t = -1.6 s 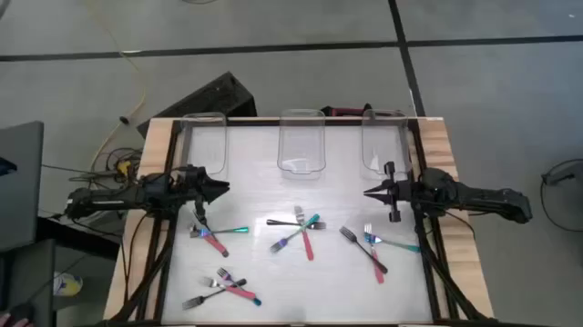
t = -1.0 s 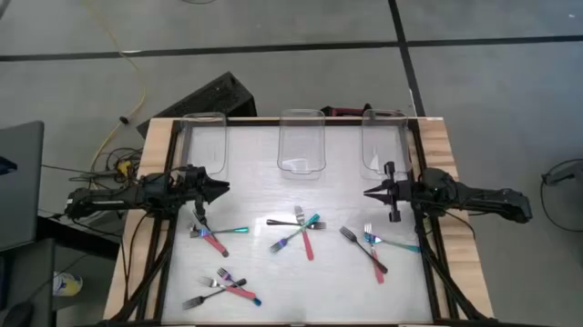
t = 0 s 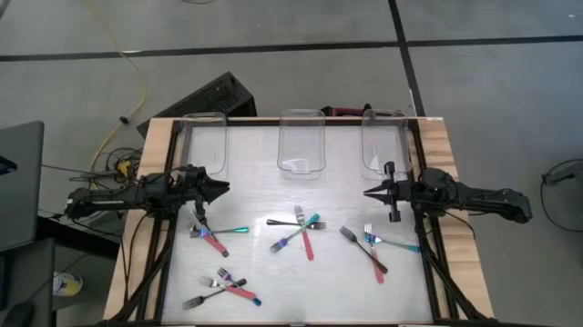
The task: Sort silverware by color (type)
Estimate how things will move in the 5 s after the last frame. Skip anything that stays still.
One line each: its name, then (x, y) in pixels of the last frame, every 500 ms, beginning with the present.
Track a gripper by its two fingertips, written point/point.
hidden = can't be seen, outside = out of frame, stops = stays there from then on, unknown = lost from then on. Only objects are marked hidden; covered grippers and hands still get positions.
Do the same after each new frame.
robot's left gripper: (230, 185)/(230, 189) (230, 185)/(230, 189) (230, 192)/(230, 192) (218, 173)/(217, 176) (233, 176)/(233, 181) (245, 192)/(244, 197) (252, 205)/(251, 211) (262, 209)/(261, 218) (267, 205)/(265, 216) stops
robot's right gripper: (364, 195)/(364, 192) (364, 195)/(364, 192) (364, 194)/(364, 192) (377, 168)/(377, 166) (341, 180)/(341, 177) (311, 221)/(310, 219) (312, 249)/(312, 247) (354, 253)/(356, 247) (383, 250)/(387, 237) (385, 247)/(389, 235) (385, 241)/(385, 240)

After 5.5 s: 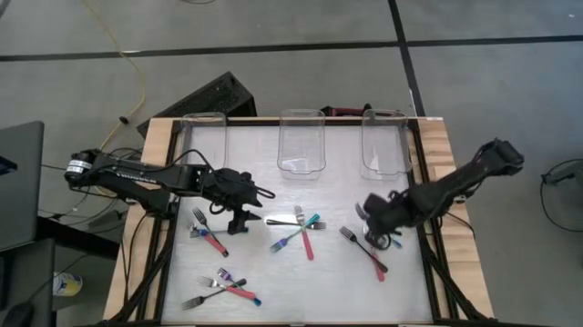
iridescent fork: (379, 227) (373, 163) (389, 135) (382, 138) (376, 145) (375, 152) stops
robot's left gripper: (263, 208)/(262, 218) (262, 211)/(260, 222) (266, 201)/(267, 211) (266, 201)/(268, 210) (265, 202)/(267, 212) (266, 202)/(267, 212) (267, 203)/(268, 213) (243, 222)/(247, 230) (226, 271)/(227, 282) (221, 273)/(218, 284) (224, 281)/(221, 293)
robot's right gripper: (371, 222)/(372, 221) (371, 146)/(371, 145) (384, 131)/(385, 130) (378, 139)/(379, 138) (377, 138)/(385, 135) (375, 137)/(385, 132) (359, 192)/(366, 185) (357, 236)/(358, 223) (366, 231)/(366, 217) (355, 230)/(357, 217) (354, 229)/(356, 216)

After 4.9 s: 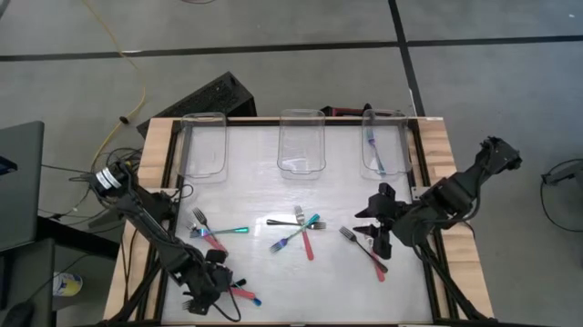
pink-handled fork: (228, 289) (228, 289) (228, 288) (227, 290) (241, 276) (263, 247) (272, 231) (276, 224) stops
robot's left gripper: (222, 284)/(218, 295) (226, 280)/(222, 291) (226, 281)/(224, 286) (225, 287)/(225, 287) (233, 277)/(233, 277) (263, 237)/(263, 237) (265, 227)/(265, 227) stops
robot's right gripper: (354, 230)/(356, 217) (353, 228)/(355, 216) (353, 228)/(355, 216) (353, 228)/(355, 216) (353, 228)/(356, 216) (315, 234)/(319, 222) (297, 235)/(299, 217) (292, 234)/(294, 214) (291, 228)/(293, 210) (293, 226)/(295, 212) (293, 222)/(294, 216)

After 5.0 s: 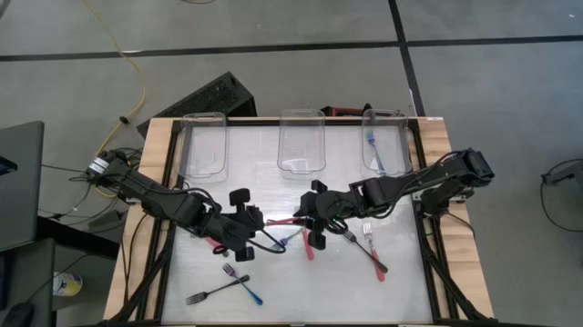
pink-handled fork: (276, 223) (280, 223) (280, 223) (281, 223) (287, 207) (304, 143) (305, 136) (303, 159) stops
robot's left gripper: (265, 225)/(265, 225) (266, 225)/(266, 225) (266, 225)/(266, 225) (266, 225)/(266, 225) (263, 216)/(263, 218) (231, 207)/(232, 210) (230, 218)/(232, 221) (231, 218)/(232, 221) (230, 224)/(231, 227) (231, 225)/(232, 228) (262, 202)/(264, 203)
robot's right gripper: (293, 222)/(294, 216) (295, 229)/(295, 223) (295, 229)/(296, 221) (297, 223)/(298, 221) (304, 212)/(305, 210) (324, 136)/(326, 135) (313, 143)/(315, 143) (304, 156)/(314, 153) (306, 157)/(318, 152) (339, 191)/(346, 179) (330, 163)/(333, 147)

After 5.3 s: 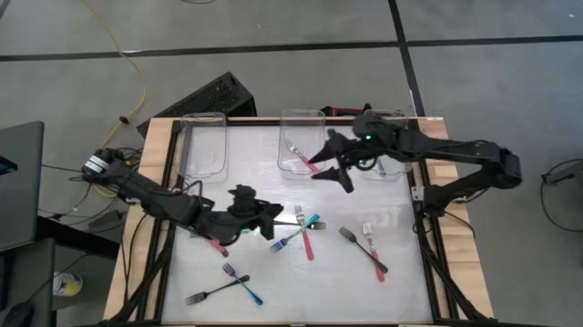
black fork: (363, 250) (363, 250) (363, 250) (363, 250) (363, 250) (363, 250) (363, 250) (365, 247) (368, 244) (344, 214) (321, 183)
robot's left gripper: (283, 205)/(285, 206) (296, 210)/(298, 213) (299, 196)/(305, 210) (285, 199)/(286, 215) (280, 193)/(280, 209) (255, 195)/(259, 210) (258, 205)/(262, 221) (261, 206)/(264, 223) (276, 204)/(278, 220) (286, 193)/(286, 209) (287, 187)/(284, 203)
robot's right gripper: (310, 178)/(308, 164) (299, 178)/(294, 164) (296, 172)/(294, 159) (330, 202)/(333, 191) (373, 218)/(380, 207) (370, 227)/(375, 215) (357, 242)/(361, 228) (356, 253)/(362, 241) (362, 242)/(362, 241) (339, 198)/(339, 197) (314, 183)/(314, 182)

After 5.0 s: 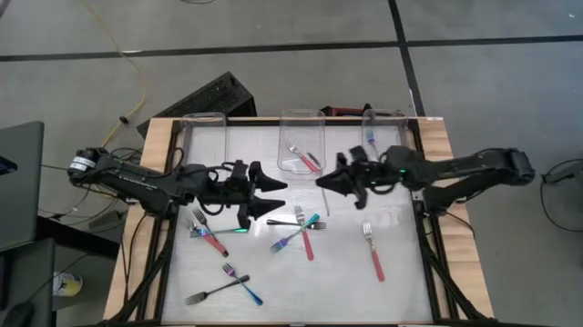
black fork: (321, 183) (310, 182) (300, 181) (298, 181) (298, 181) (274, 165) (231, 150) (206, 146) (205, 150) (207, 154) (210, 158)
robot's left gripper: (287, 187)/(284, 203) (286, 186)/(287, 202) (294, 187)/(295, 201) (302, 183)/(303, 195) (302, 185)/(303, 186) (293, 177)/(293, 177) (224, 145)/(224, 145) (206, 150)/(206, 150) (205, 153)/(205, 153) (202, 155)/(206, 156) (203, 146)/(212, 149)
robot's right gripper: (314, 183)/(314, 182) (296, 180)/(295, 180) (295, 177)/(295, 176) (292, 176)/(291, 175) (292, 177)/(291, 176) (299, 177)/(296, 169) (307, 188)/(304, 178) (305, 206)/(302, 196) (308, 219)/(304, 208) (310, 222)/(307, 212) (310, 223)/(307, 212)

